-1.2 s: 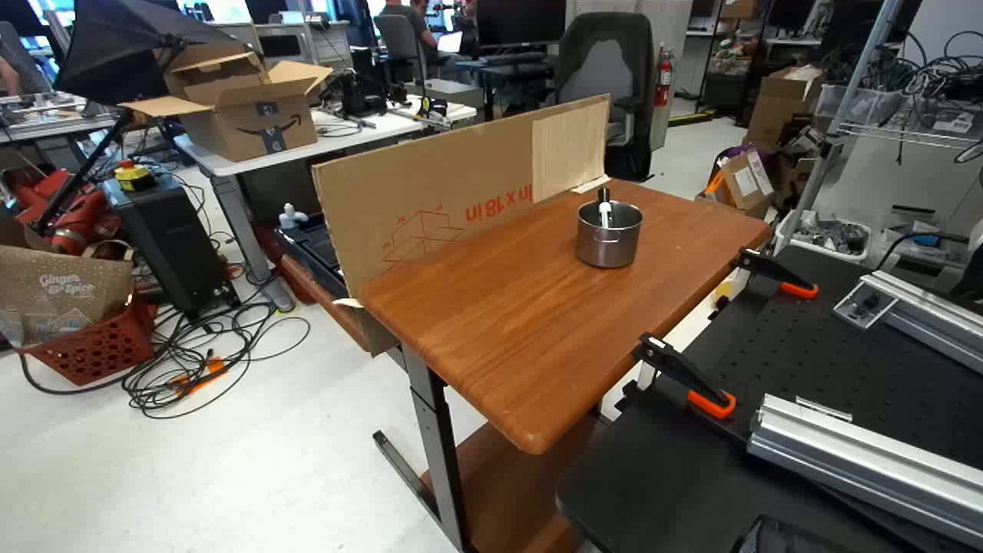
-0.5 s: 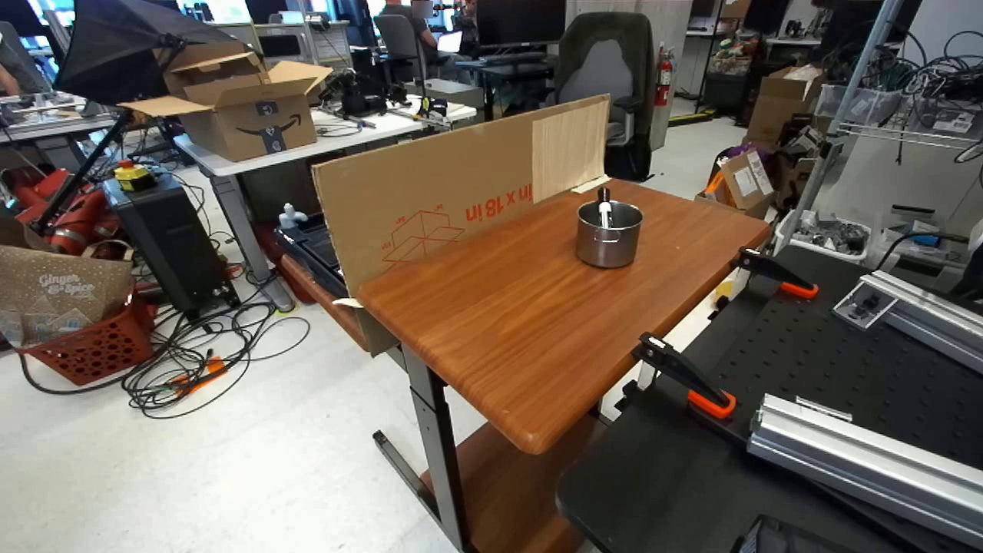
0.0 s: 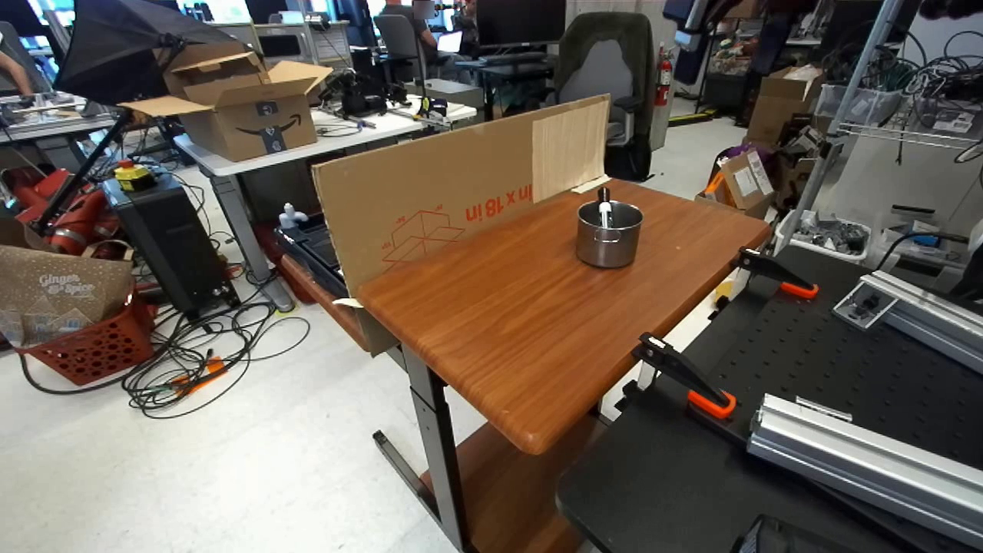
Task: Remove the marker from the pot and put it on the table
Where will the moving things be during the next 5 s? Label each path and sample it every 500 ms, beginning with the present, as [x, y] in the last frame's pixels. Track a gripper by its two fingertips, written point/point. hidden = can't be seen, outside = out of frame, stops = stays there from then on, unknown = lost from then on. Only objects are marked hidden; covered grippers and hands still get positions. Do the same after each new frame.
white marker with black cap: [605, 220] [605, 220] [605, 220] [605, 220] [602, 219] [596, 216] [589, 214] [584, 200] [580, 178] [572, 170] [555, 221]
gripper: [761, 66]/[691, 78] [702, 106]/[631, 105] [657, 155]/[594, 151] [627, 182]/[569, 177] [613, 202]/[566, 198] [595, 202]/[578, 201] [590, 196]/[578, 195] [590, 178]/[577, 177] [595, 121]/[580, 119] [576, 140]/[560, 139] [560, 194]/[545, 196]

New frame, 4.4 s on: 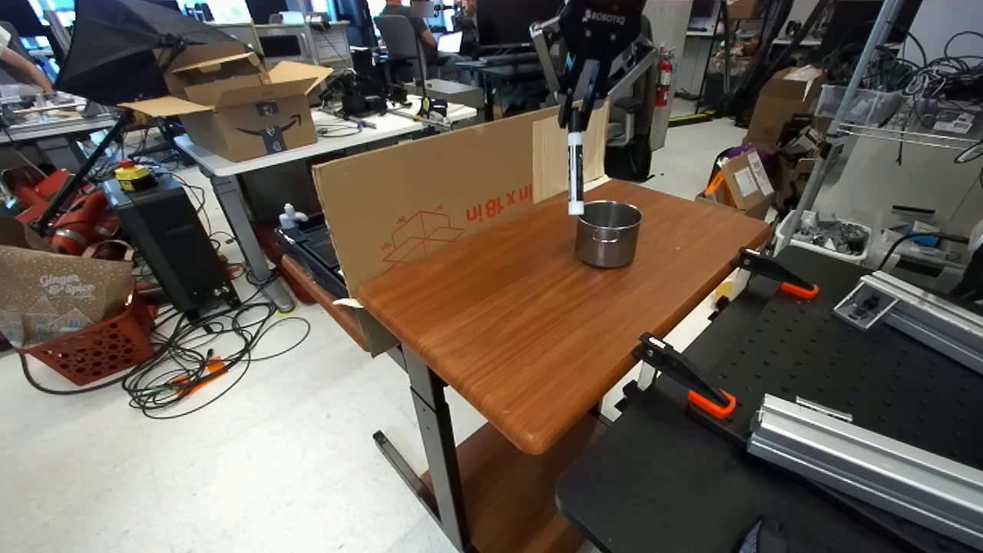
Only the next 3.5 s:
white marker with black cap: [576, 160] [559, 211] [543, 247] [528, 261] [514, 276] [508, 284] stops
gripper: [580, 127]/[564, 125] [565, 187]/[549, 189] [531, 212]/[517, 214] [506, 232]/[492, 234] [501, 253]/[489, 257] [499, 262]/[485, 266] [513, 253]/[470, 269] [515, 244]/[460, 264]

